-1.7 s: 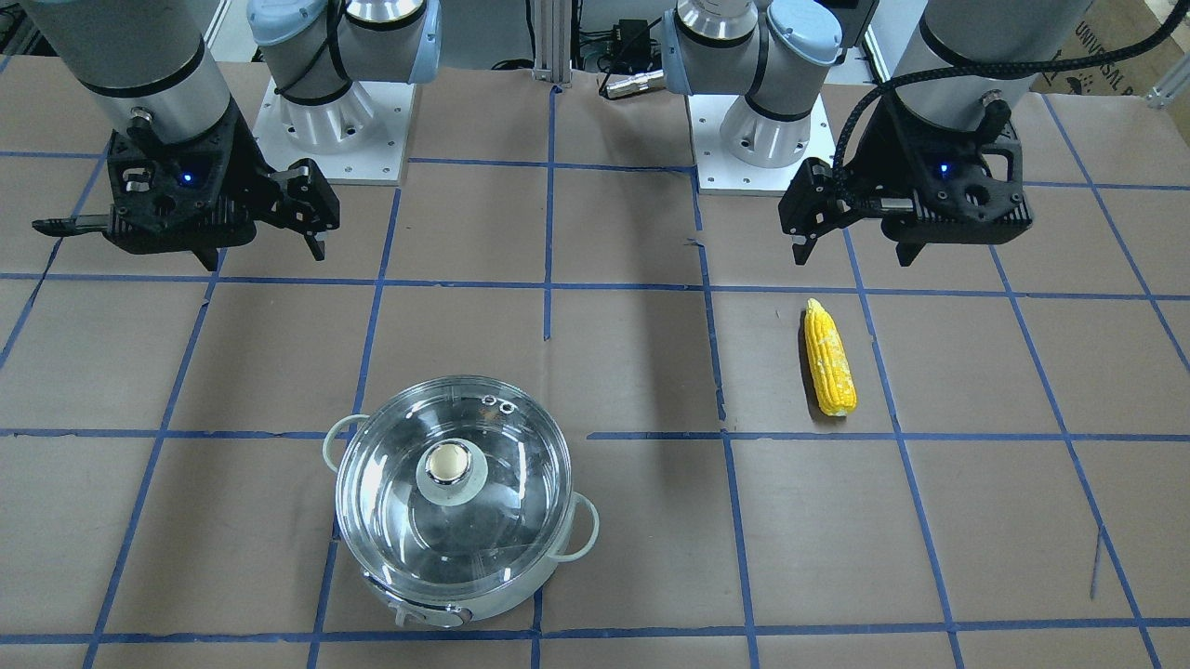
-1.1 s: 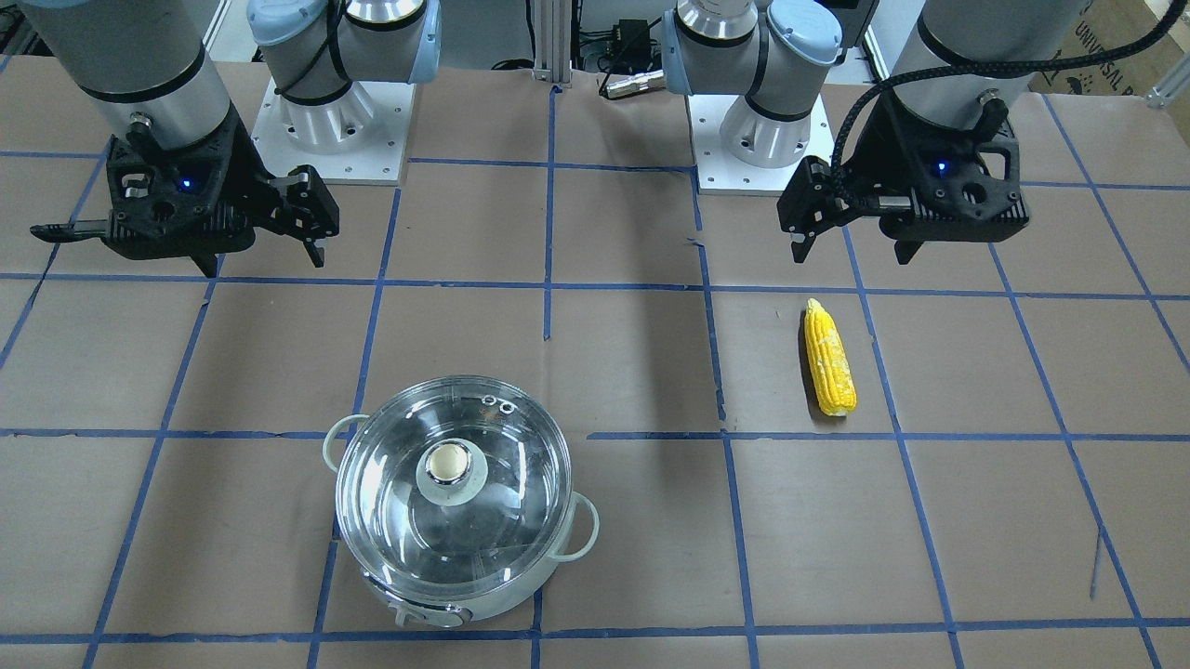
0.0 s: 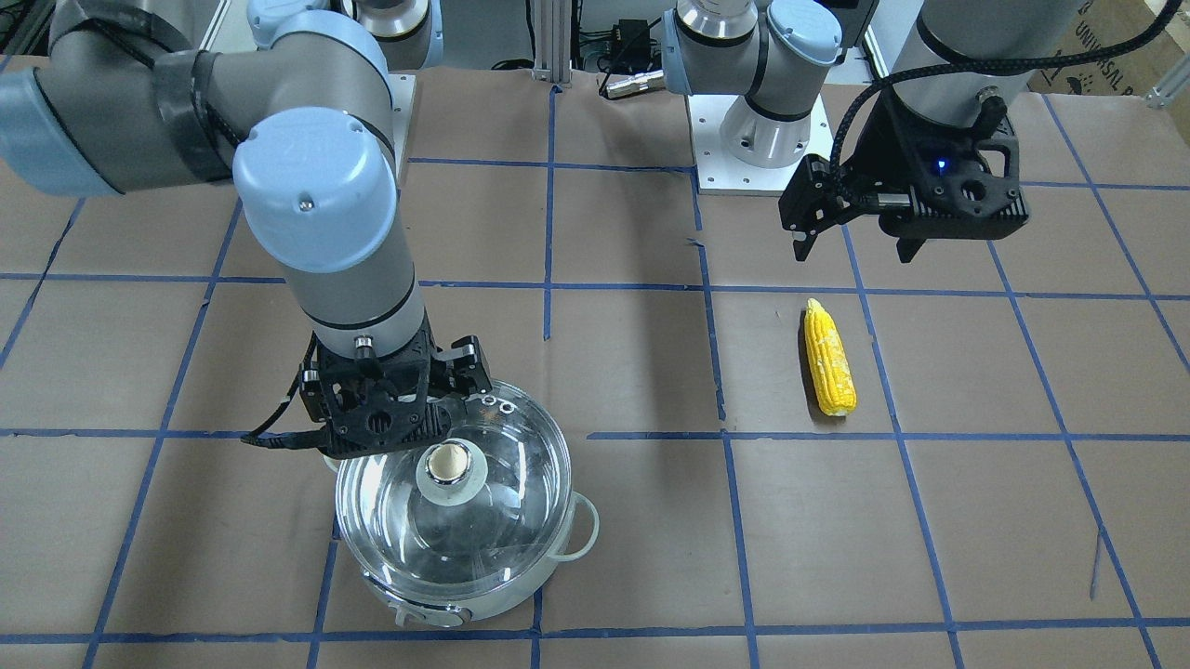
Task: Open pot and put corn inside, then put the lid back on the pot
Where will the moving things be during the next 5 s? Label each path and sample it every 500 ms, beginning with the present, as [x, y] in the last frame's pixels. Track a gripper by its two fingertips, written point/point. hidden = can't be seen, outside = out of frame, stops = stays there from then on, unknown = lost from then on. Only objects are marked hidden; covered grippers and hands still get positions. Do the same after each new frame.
glass pot lid: [452, 485] [452, 485] [452, 485] [448, 482] [445, 480] [364, 411] [280, 339] [256, 319] [231, 300] [217, 295] [208, 297]
yellow corn cob: [829, 361] [829, 361] [829, 361] [829, 361] [829, 361] [829, 361] [829, 361] [829, 361] [829, 361] [819, 362] [803, 364]
robot's left gripper: [897, 256]/[802, 255] [898, 256]/[803, 255] [899, 258]/[804, 257] [901, 258]/[805, 257] [902, 258]/[807, 258] [908, 261]/[813, 260] [915, 304]/[831, 300] [898, 365]/[830, 359] [859, 377]/[802, 371] [841, 377]/[809, 373] [813, 380]/[794, 379]
robot's right gripper: [458, 407]/[366, 422] [485, 445]/[396, 462] [493, 468]/[407, 484] [479, 471]/[422, 482] [469, 461]/[422, 469] [422, 398]/[368, 407] [278, 295]/[218, 307] [237, 261]/[182, 272] [236, 266]/[182, 275] [229, 269]/[175, 278] [224, 270]/[169, 279]

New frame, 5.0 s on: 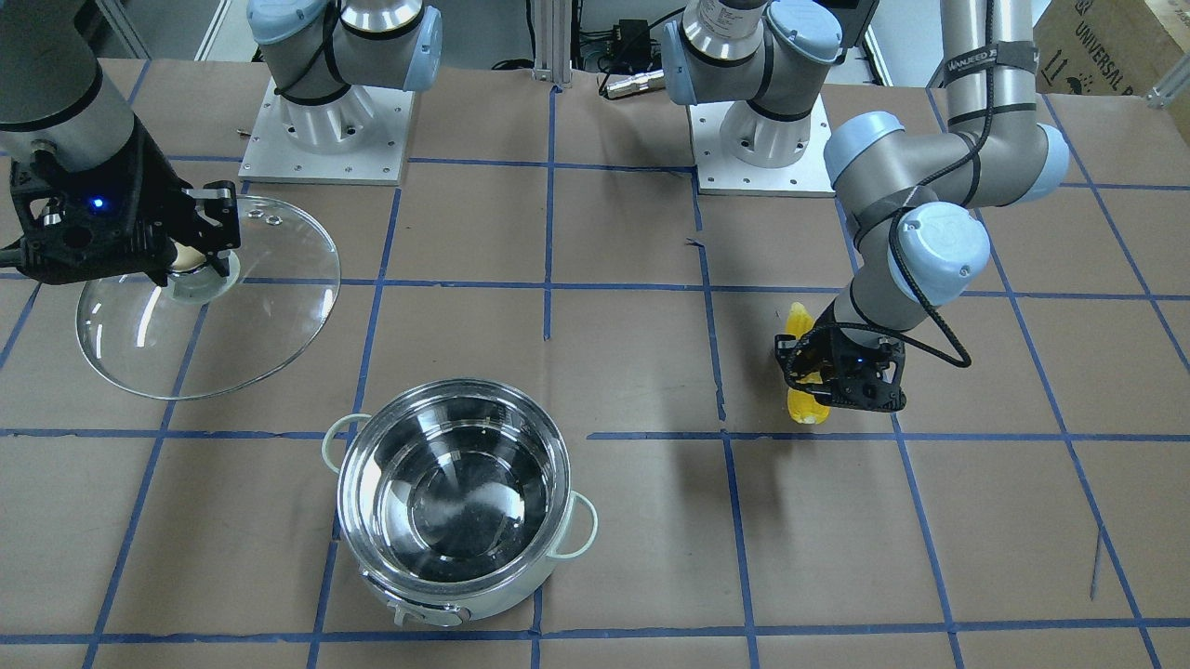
glass pot lid: [208, 297] [212, 300] [216, 303] [217, 304] [217, 305] [225, 308] [233, 312] [333, 378] [414, 442] [439, 469] [447, 476]
yellow corn cob: [803, 364] [680, 421] [561, 475] [524, 494] [486, 513] [478, 513] stops
robot's left gripper: [813, 380]/[794, 379] [740, 397]/[720, 395] [588, 463]/[564, 461] [495, 509]/[471, 507] [495, 515]/[472, 513] [531, 517]/[452, 511] [582, 506]/[493, 499] [725, 449]/[627, 441] [858, 331]/[763, 322] [886, 262]/[790, 258] [876, 269]/[783, 267]
robot's right gripper: [224, 270]/[169, 279] [225, 272]/[170, 280] [232, 277]/[178, 285] [233, 279]/[179, 288] [233, 280]/[180, 288] [232, 278]/[179, 287] [245, 284]/[191, 291] [357, 340]/[304, 349] [443, 429]/[393, 444] [462, 449]/[414, 465] [483, 454]/[438, 470]

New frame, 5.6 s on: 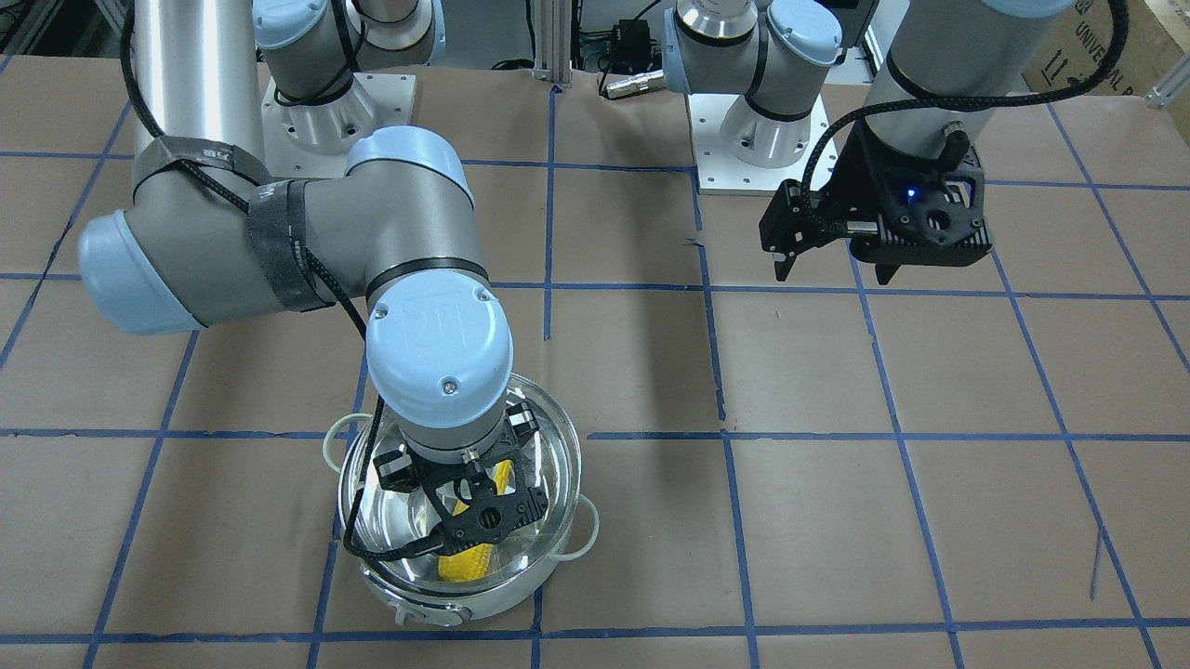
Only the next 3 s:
robot's right gripper: [484, 460]/[440, 476] [476, 465]/[431, 481] [472, 466]/[426, 483] [477, 465]/[422, 485] [463, 460]/[370, 490] [355, 355]/[251, 379] [340, 276]/[239, 293]

